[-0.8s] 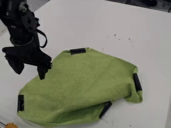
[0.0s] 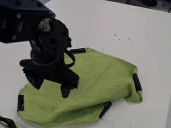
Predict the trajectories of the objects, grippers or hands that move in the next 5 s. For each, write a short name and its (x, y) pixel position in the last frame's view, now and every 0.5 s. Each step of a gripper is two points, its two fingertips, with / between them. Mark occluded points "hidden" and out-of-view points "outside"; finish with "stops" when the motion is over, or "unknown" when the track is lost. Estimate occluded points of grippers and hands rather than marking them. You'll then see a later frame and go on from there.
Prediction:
green cloth with black tape: (78, 86) (78, 86) (78, 86) (78, 86) (78, 86) (78, 86) (77, 86) (76, 85) (73, 82) (70, 80) (70, 79)
black robot gripper: (38, 89)/(65, 98) (57, 98)/(83, 107) (76, 107)/(101, 117) (95, 117)/(119, 126) (97, 117)/(116, 125) (94, 115)/(108, 121) (95, 115)/(102, 118) (96, 112)/(99, 112) (87, 87)/(90, 87) (77, 66)/(80, 67) (63, 62)/(71, 64)

